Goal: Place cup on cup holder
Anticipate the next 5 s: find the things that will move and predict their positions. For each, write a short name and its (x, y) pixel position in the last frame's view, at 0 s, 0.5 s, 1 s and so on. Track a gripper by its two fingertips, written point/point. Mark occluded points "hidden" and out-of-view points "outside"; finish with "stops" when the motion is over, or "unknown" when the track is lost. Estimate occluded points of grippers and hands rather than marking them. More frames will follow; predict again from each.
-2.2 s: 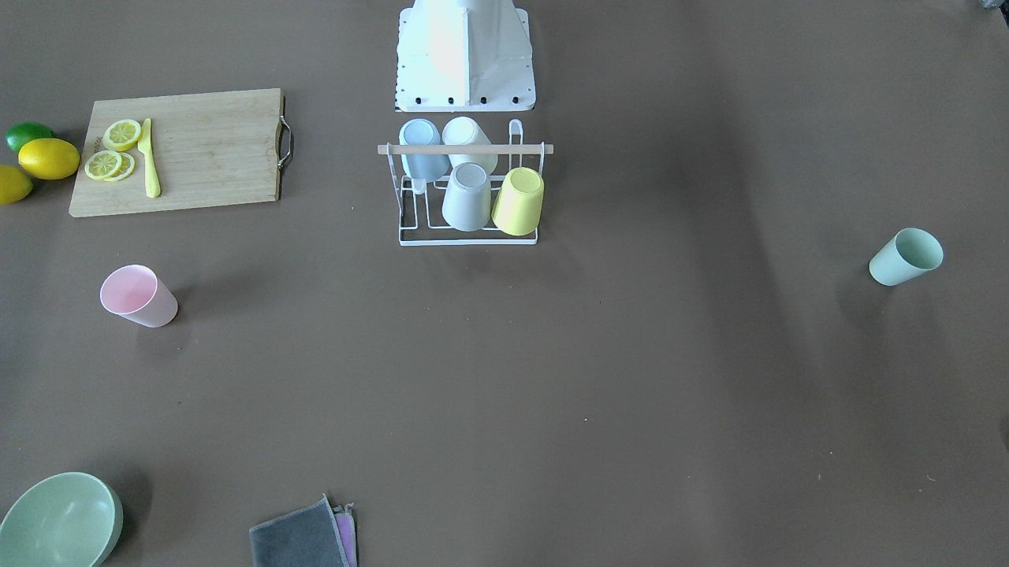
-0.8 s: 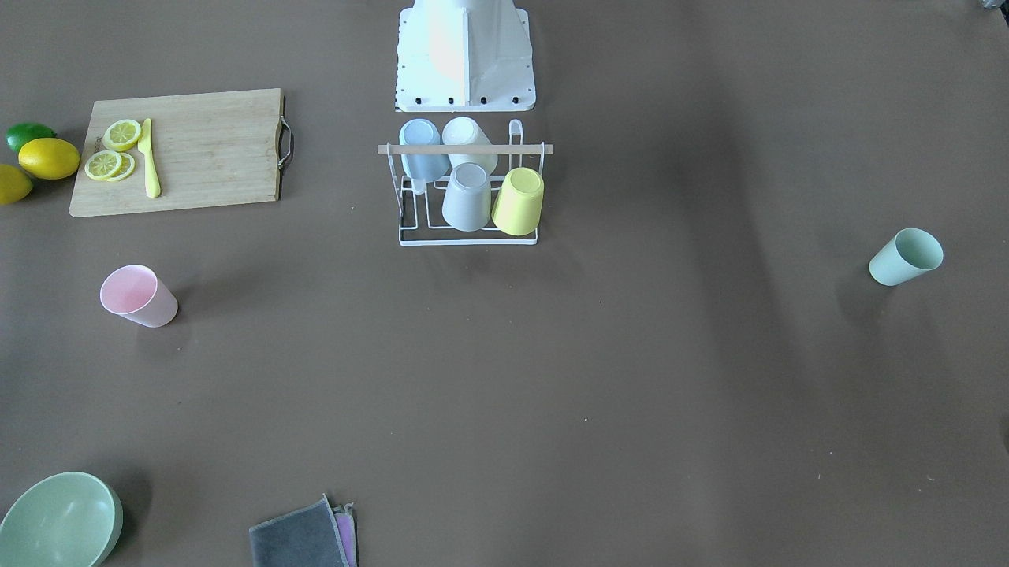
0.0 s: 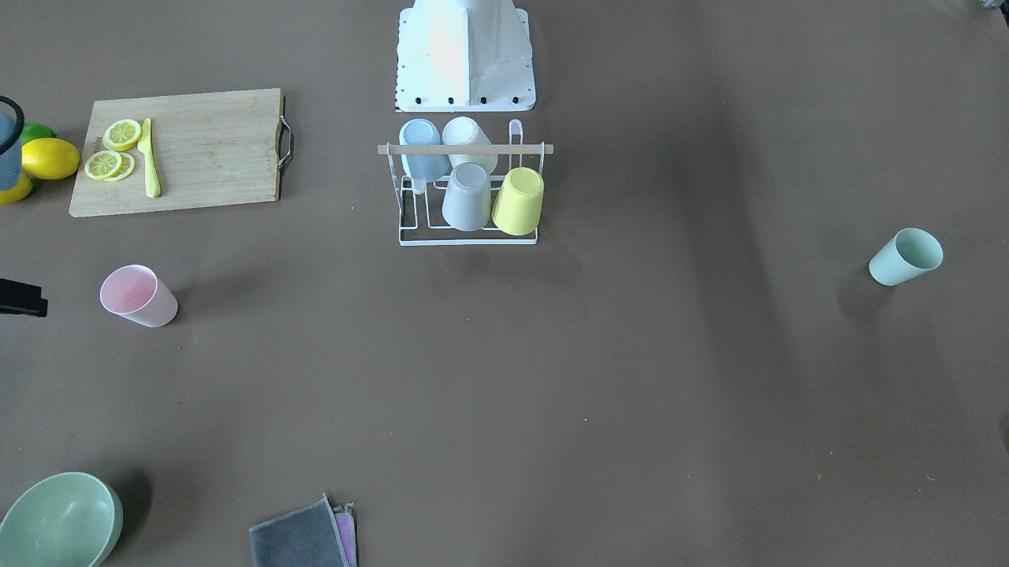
robot's left gripper: outside outside outside outside/(965, 239) (988, 274)/(921, 243) (907, 275)/(861, 234) (905, 280)/(883, 229) (895, 280)/(882, 229) (889, 272)/(877, 222) (895, 267)/(884, 218) (882, 266)/(873, 217)
robot's right gripper: (42, 308)/outside (133, 325)/(57, 336) (155, 308)/(83, 326) (156, 308)/(84, 334) (160, 319)/(89, 345) (171, 316)/(102, 341) (166, 306)/(100, 333) (166, 302)/(102, 330) (165, 296)/(104, 325) (171, 292)/(110, 322) (174, 286)/(115, 315)

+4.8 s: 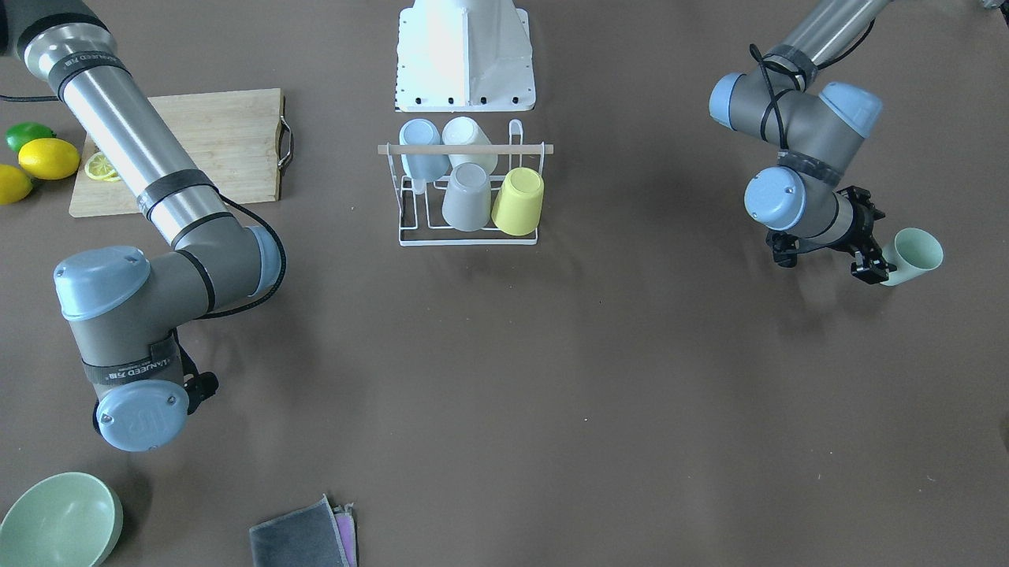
pink cup: hidden hidden hidden hidden hidden hidden hidden (139, 296) hidden hidden (168, 332)
mint green cup: (906, 257) (906, 257) (906, 257) (906, 257) (908, 256) (911, 254) (914, 253) (917, 252) (924, 253) (940, 254) (955, 256)
robot's left gripper: (889, 266)/(879, 218) (877, 265)/(869, 218) (888, 271)/(880, 223) (895, 277)/(887, 229) (899, 282)/(891, 234) (910, 279)/(902, 232) (915, 277)/(907, 230) (927, 275)/(918, 229) (932, 273)/(925, 233) (957, 277)/(953, 241) (969, 275)/(963, 238)
robot's right gripper: (175, 289)/(115, 318) (174, 282)/(115, 311) (177, 276)/(120, 306) (171, 275)/(114, 307) (173, 274)/(116, 305) (171, 273)/(114, 305) (166, 275)/(118, 303) (166, 270)/(123, 295) (169, 269)/(127, 295) (174, 288)/(131, 315) (194, 314)/(150, 340)

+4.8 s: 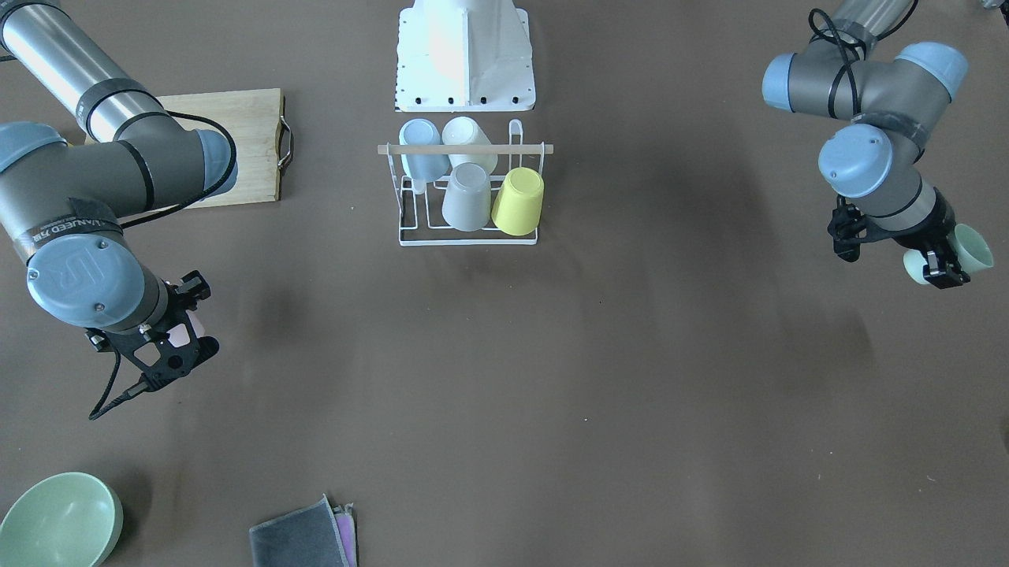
pink cup: (170, 326) (165, 342) (161, 356) (168, 358) (175, 361) (196, 357) (247, 336) (301, 294) (347, 258) (374, 229) (395, 190)
mint green cup: (949, 255) (964, 257) (974, 259) (935, 265) (895, 271) (822, 248) (700, 173) (628, 122) (570, 86) (544, 86) (535, 98)
robot's left gripper: (963, 278)/(958, 241) (991, 272)/(979, 236) outside/(983, 248) (984, 309)/(950, 281) (898, 310)/(864, 283) (825, 285)/(789, 260) (697, 195)/(672, 169) (625, 129)/(607, 97) (552, 114)/(538, 80) (529, 116)/(517, 82) (520, 129)/(509, 95)
robot's right gripper: (190, 305)/(147, 331) (198, 327)/(154, 350) (190, 343)/(144, 362) (184, 344)/(134, 365) (209, 350)/(160, 378) (232, 350)/(186, 386) (279, 331)/(240, 373) (333, 293)/(300, 338) (382, 246)/(353, 291) (417, 208)/(388, 250) (432, 167)/(405, 204)

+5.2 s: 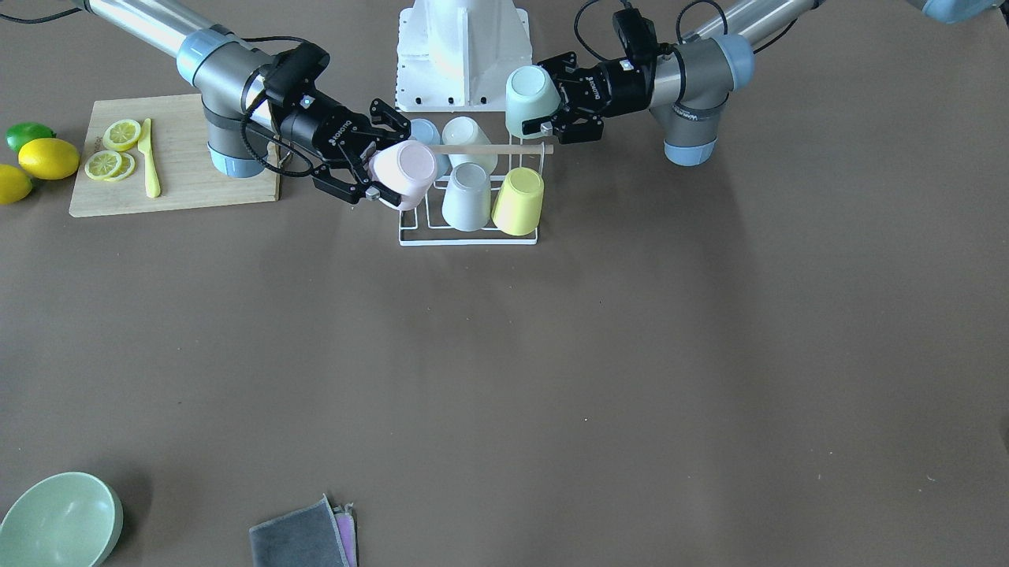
pink cup: (404, 173) (401, 168) (399, 162) (403, 164) (408, 165) (412, 168) (413, 181) (414, 194) (415, 203) stops
mint green cup: (531, 102) (526, 99) (522, 96) (520, 98) (517, 100) (515, 103) (514, 118) (513, 133) (513, 143) stops
robot's left gripper: (519, 128)/(508, 95) (514, 124)/(504, 92) (510, 121)/(500, 90) (505, 122)/(496, 91) (502, 125)/(493, 94) (504, 128)/(494, 93) (508, 130)/(496, 88) (509, 129)/(497, 88) (527, 134)/(508, 92) (591, 208)/(559, 166) (705, 285)/(658, 250)
robot's right gripper: (432, 166)/(404, 201) (430, 163)/(398, 196) (429, 155)/(398, 186) (432, 151)/(402, 182) (439, 159)/(408, 190) (440, 161)/(410, 192) (443, 160)/(412, 191) (443, 155)/(409, 190) (435, 146)/(392, 188) (385, 125)/(344, 168) (285, 166)/(246, 213)

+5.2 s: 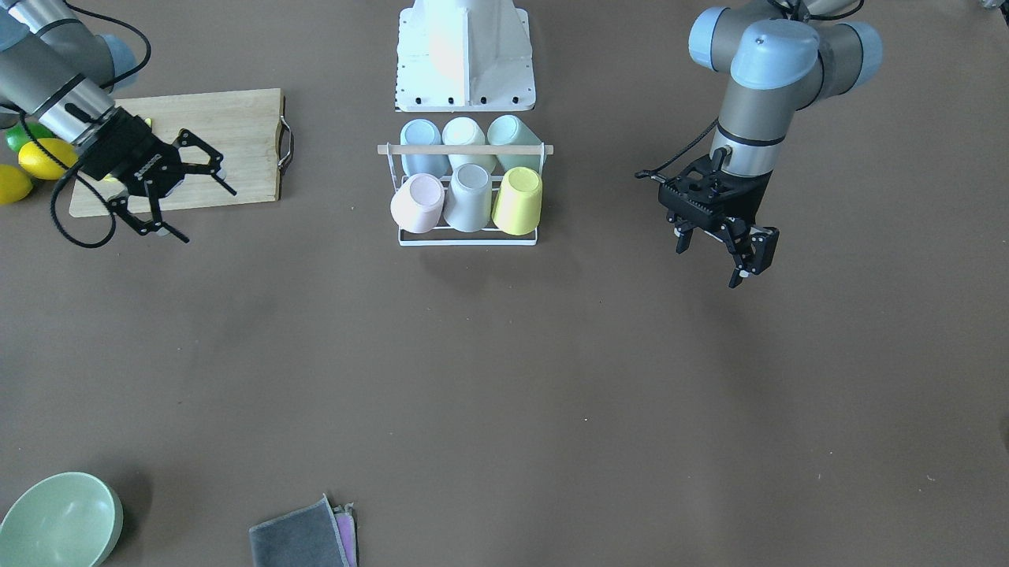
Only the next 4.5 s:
robot's left gripper: (732, 286)/(684, 254) (806, 281)/(748, 256) (956, 242)/(890, 232) outside outside outside stops
robot's right gripper: (233, 198)/(189, 241) (68, 247)/(16, 264) outside outside outside outside outside outside outside outside

